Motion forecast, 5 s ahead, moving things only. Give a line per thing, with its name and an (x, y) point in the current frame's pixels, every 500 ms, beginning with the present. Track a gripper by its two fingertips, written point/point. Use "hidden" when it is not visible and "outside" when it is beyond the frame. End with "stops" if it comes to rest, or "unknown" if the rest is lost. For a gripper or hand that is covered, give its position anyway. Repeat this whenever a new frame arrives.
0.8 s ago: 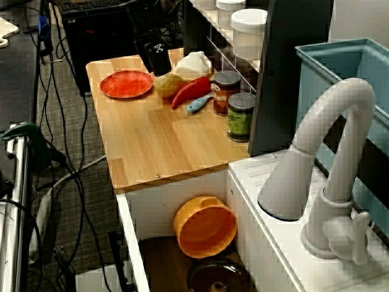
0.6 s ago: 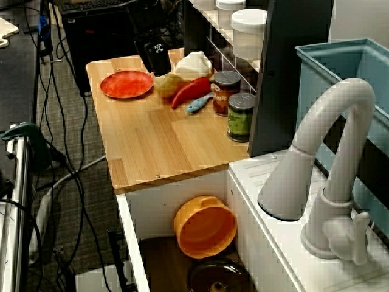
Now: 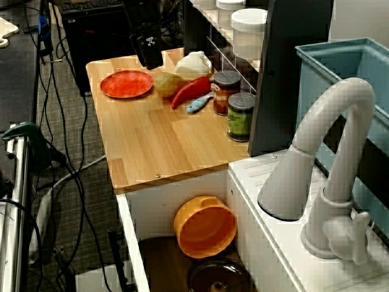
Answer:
black robot gripper: (155, 68)/(145, 65) (155, 68)/(143, 67) (166, 78)/(149, 75) (169, 81)/(152, 78) (165, 73)/(151, 70) (174, 69)/(158, 65) (176, 72)/(161, 67) (175, 81)/(157, 72) (176, 87)/(155, 75) stops

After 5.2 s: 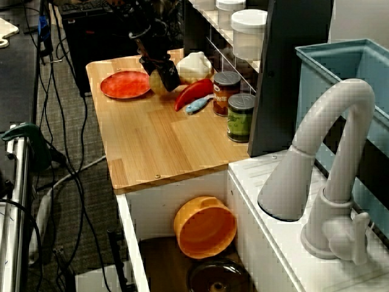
toy chicken drumstick: (171, 80) (165, 69) (160, 58) (141, 46) (125, 45) (120, 50) (124, 56) (125, 66) (123, 75) (122, 77) (122, 78)
black robot gripper: (173, 88)/(154, 77) (168, 75)/(152, 65) (163, 63)/(150, 54) (143, 49)/(130, 41) (127, 47)/(114, 39) (121, 54)/(109, 45) (126, 61)/(113, 50) (126, 71)/(114, 60) (124, 81)/(112, 68) stops

